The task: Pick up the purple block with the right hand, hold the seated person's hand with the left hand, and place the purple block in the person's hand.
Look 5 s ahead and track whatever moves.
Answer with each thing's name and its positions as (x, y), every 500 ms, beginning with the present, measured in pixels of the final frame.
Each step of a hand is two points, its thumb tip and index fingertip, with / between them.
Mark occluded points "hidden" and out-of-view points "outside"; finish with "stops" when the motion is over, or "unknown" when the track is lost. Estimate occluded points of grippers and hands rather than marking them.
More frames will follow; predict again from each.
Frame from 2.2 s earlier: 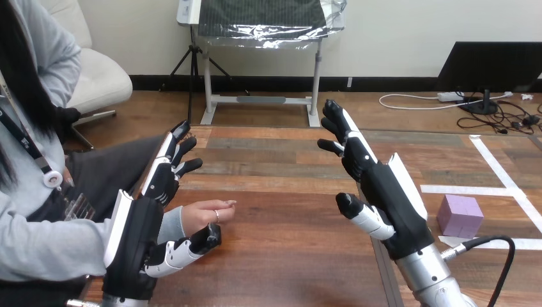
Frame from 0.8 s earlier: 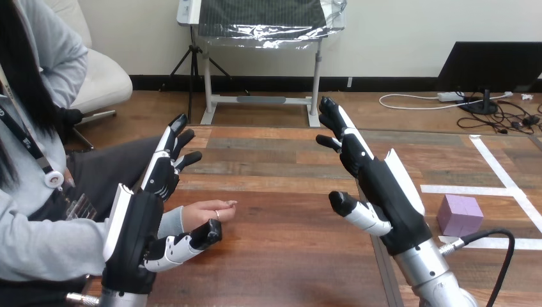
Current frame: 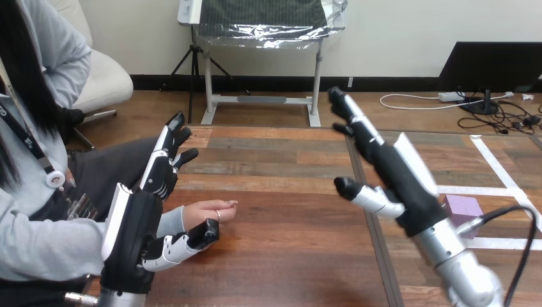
left robot hand: (213, 224)/(180, 115) (213, 225)/(180, 114) (214, 226)/(183, 115) (214, 226)/(182, 115) (214, 226)/(182, 114) (214, 227)/(181, 114) (215, 227)/(180, 115) (214, 228)/(179, 116) (214, 230)/(178, 118) (214, 234)/(177, 121) (214, 235)/(175, 121)
right robot hand: (340, 183)/(333, 90) (343, 170)/(346, 76) (356, 155)/(359, 53) (380, 131)/(391, 42) (393, 139)/(414, 66) (398, 160)/(426, 97) (404, 175)/(432, 115) (413, 182)/(444, 126) (421, 191)/(453, 136) (427, 198)/(460, 144) (433, 206)/(465, 151)

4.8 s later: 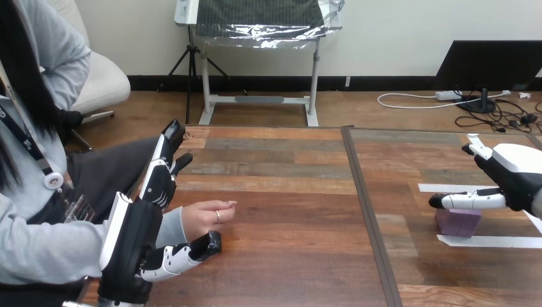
right robot hand: (432, 202)/(465, 148) (434, 213)/(464, 156) (435, 221)/(463, 162) (437, 228)/(463, 167) (441, 237)/(463, 171) (452, 245)/(465, 175) (466, 247)/(468, 183) (470, 246)/(473, 197) (468, 243)/(473, 205) (467, 230)/(475, 197) (467, 226)/(475, 193)

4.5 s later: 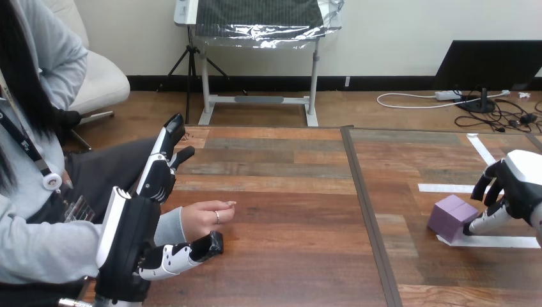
right robot hand: (467, 230)/(475, 197) (467, 226)/(475, 193) (467, 223)/(476, 190) (465, 223)/(474, 187) (455, 236)/(466, 186) (435, 237)/(453, 173) (416, 216)/(443, 159) (412, 204)/(443, 158) (405, 208)/(436, 161) (403, 214)/(432, 167) (411, 219)/(435, 173)

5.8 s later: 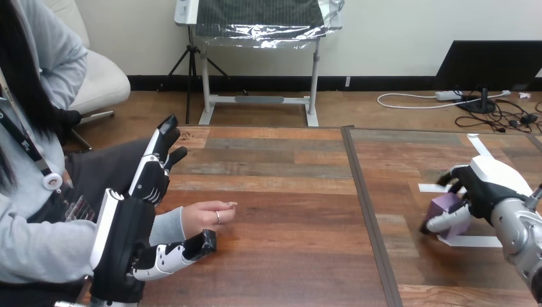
purple block: (449, 215) (448, 219) (448, 223) (440, 222) (433, 221) (425, 220) (423, 219) (423, 219) (423, 219) (422, 220) (418, 225)
right robot hand: (424, 229)/(440, 183) (424, 228)/(437, 191) (423, 227)/(434, 199) (417, 220)/(428, 191) (411, 212)/(422, 183) (405, 204)/(417, 175) (398, 197)/(409, 166) (397, 199)/(407, 166) (397, 201)/(406, 166) (394, 204)/(405, 162) (387, 209)/(405, 152)

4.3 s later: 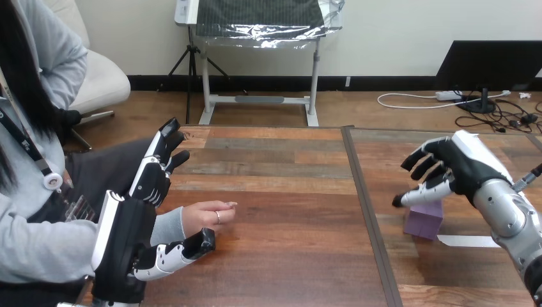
right robot hand: (396, 202)/(405, 166) (390, 207)/(405, 156) (386, 209)/(406, 148) (384, 206)/(408, 143) (383, 204)/(409, 142) (383, 204)/(408, 142) (384, 206)/(408, 146) (391, 210)/(410, 149) (399, 206)/(417, 144) (398, 208)/(417, 144) (399, 217)/(417, 153)

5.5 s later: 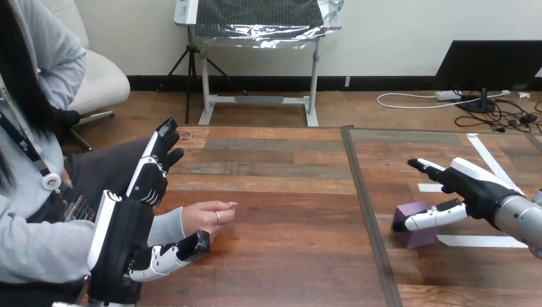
purple block: (416, 226) (416, 226) (416, 226) (416, 226) (416, 228) (416, 232) (407, 221) (405, 212) (402, 201) (400, 190) (398, 181)
left robot hand: (203, 235)/(172, 120) (202, 233)/(172, 120) (201, 232)/(169, 119) (201, 232)/(169, 118) (199, 231)/(166, 116) (197, 229)/(164, 114) (199, 231)/(163, 114) (198, 235)/(163, 120) (205, 236)/(168, 123) (211, 236)/(173, 127) (216, 237)/(177, 130)
right robot hand: (396, 226)/(411, 162) (395, 228)/(404, 165) (401, 237)/(407, 172) (412, 253)/(408, 192) (417, 255)/(415, 203) (420, 255)/(426, 209) (410, 242)/(418, 200) (407, 233)/(418, 193) (403, 223)/(417, 183) (399, 212)/(416, 173) (396, 204)/(415, 165)

